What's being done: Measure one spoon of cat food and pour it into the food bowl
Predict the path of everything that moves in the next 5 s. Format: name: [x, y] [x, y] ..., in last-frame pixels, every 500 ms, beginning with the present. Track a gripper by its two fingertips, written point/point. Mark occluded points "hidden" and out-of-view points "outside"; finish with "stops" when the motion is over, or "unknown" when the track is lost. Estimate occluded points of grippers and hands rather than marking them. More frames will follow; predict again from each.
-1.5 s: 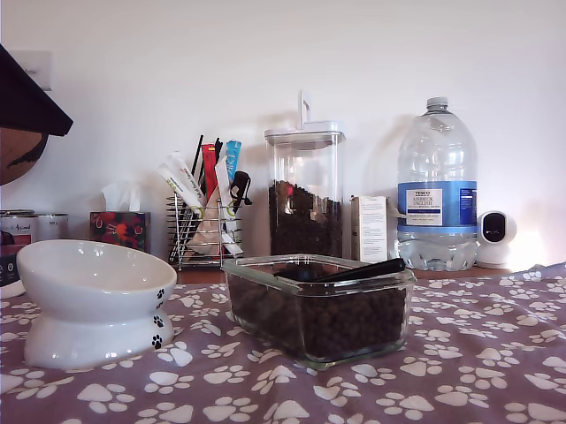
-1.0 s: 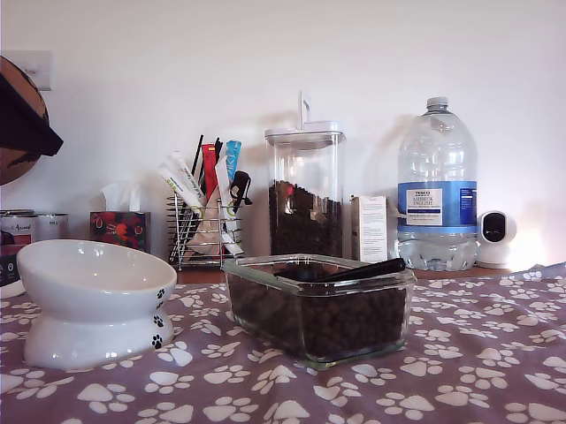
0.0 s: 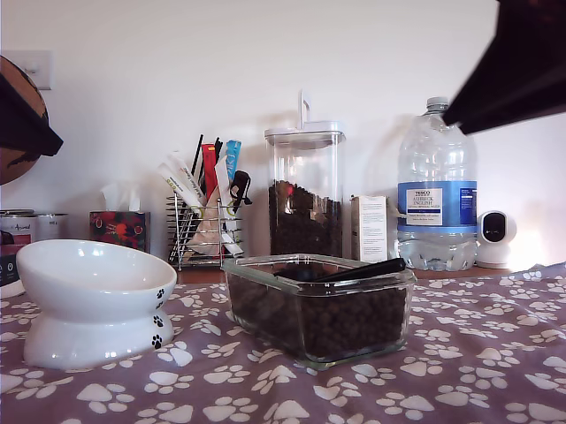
black measuring spoon: [334, 272] [334, 272] [334, 272] [334, 272] [334, 272] [334, 272] [334, 272] [334, 272] [334, 271] [330, 263] [327, 252]
right gripper: [445, 119]/[463, 129] [422, 127]/[442, 135] [400, 134]/[421, 141] [365, 133]/[389, 140] [343, 173]/[371, 179] [333, 235]/[362, 238] [342, 268]/[369, 271] [350, 269]/[370, 270] [359, 270]/[371, 269] [361, 258]/[369, 259] [356, 239]/[365, 243]

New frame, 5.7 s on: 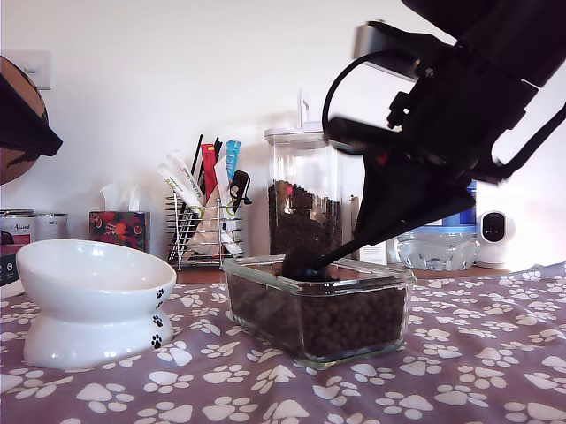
black measuring spoon: [337, 251] [339, 224] [332, 232] [361, 250] [385, 259] [389, 265] [389, 267] [401, 266] [408, 266] [403, 263] [386, 254]
rectangular glass container of cat food: [318, 308] [318, 308] [318, 308] [319, 308] [320, 308] [320, 308] [320, 308] [337, 306] [347, 305] stops
spoonful of brown kibble: hidden hidden hidden hidden hidden [348, 277] [348, 277] [360, 278] [368, 278] [366, 278] [351, 271]
right gripper: [356, 236]/[369, 242] [361, 202]/[369, 211] [359, 205]/[367, 216] [386, 227]/[396, 238] [410, 239]/[422, 251] [413, 249]/[426, 261] [410, 255]/[427, 265] [424, 254]/[440, 259] [432, 251]/[446, 253] [428, 245]/[439, 248] [412, 233]/[420, 237]

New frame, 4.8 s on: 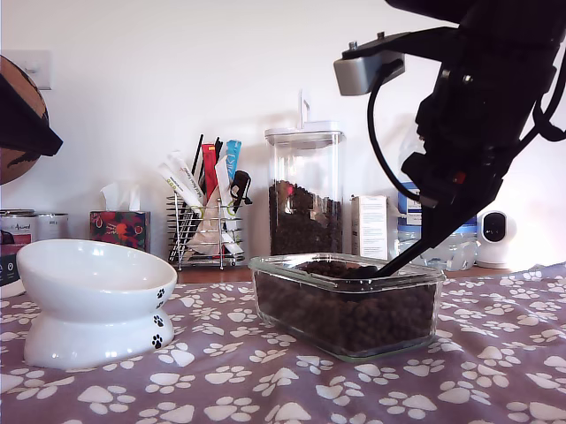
black measuring spoon: [397, 261] [376, 238] [364, 214] [352, 196] [333, 201] [274, 184] [220, 198] [193, 221] [172, 225] [164, 221] [166, 217]
spoonful of brown kibble: [361, 277] [340, 255] [327, 229] [314, 210] [291, 217] [233, 201] [181, 223] [151, 251] [132, 259] [127, 257] [129, 251]
right gripper: [424, 240]/[432, 245] [403, 216]/[411, 221] [396, 190]/[403, 195] [390, 172]/[397, 178] [369, 178]/[376, 183] [305, 162]/[312, 166] [248, 174]/[256, 177] [219, 193]/[227, 195] [198, 193]/[206, 195] [189, 187]/[197, 189] [189, 181]/[197, 184]

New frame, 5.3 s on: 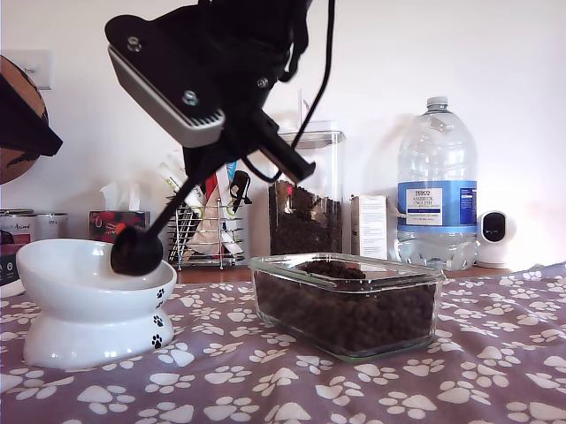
black measuring spoon: [166, 215] [170, 232] [154, 233] [139, 217] [122, 198] [132, 178] [131, 151] [138, 139] [138, 161] [157, 192] [203, 167]
spoonful of brown kibble: [130, 248] [131, 258] [119, 255] [113, 242] [108, 247] [131, 288] stops
right gripper: [189, 178]/[197, 180] [195, 206]/[205, 209] [174, 215]/[186, 219] [153, 196]/[166, 205] [140, 167]/[152, 179] [153, 144]/[164, 158] [156, 116]/[165, 131] [164, 106]/[172, 121] [170, 135]/[178, 149] [190, 175]/[200, 184] [231, 151]/[241, 158]

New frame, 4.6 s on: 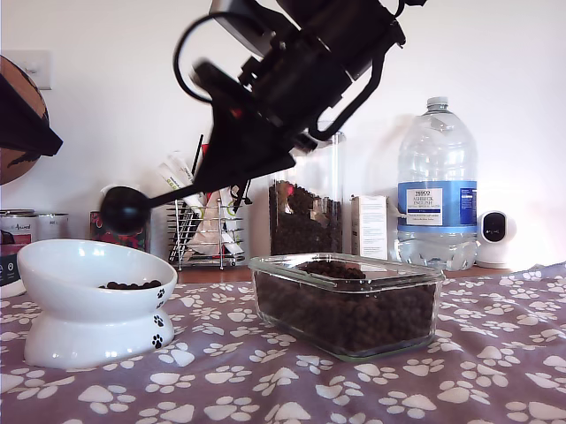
black measuring spoon: [162, 199] [213, 159] [281, 117] [370, 169] [373, 208] [368, 239] [363, 269] stops
left gripper: [61, 142]/[55, 154] [61, 142]/[55, 154] [61, 142]/[55, 154] [61, 142]/[55, 154] [61, 142]/[55, 154] [61, 142]/[55, 154] [61, 142]/[55, 154] [61, 142]/[55, 154] [61, 142]/[55, 154] [56, 138]/[50, 150] [32, 118]/[26, 129]
right gripper: [195, 183]/[205, 191] [240, 143]/[250, 150] [300, 103]/[311, 109] [397, 157]/[410, 163] [397, 200]/[409, 204] [392, 235]/[402, 237] [386, 269]/[395, 269] [386, 225]/[394, 227] [386, 181]/[393, 185] [401, 138]/[408, 144] [476, 95]/[482, 102]

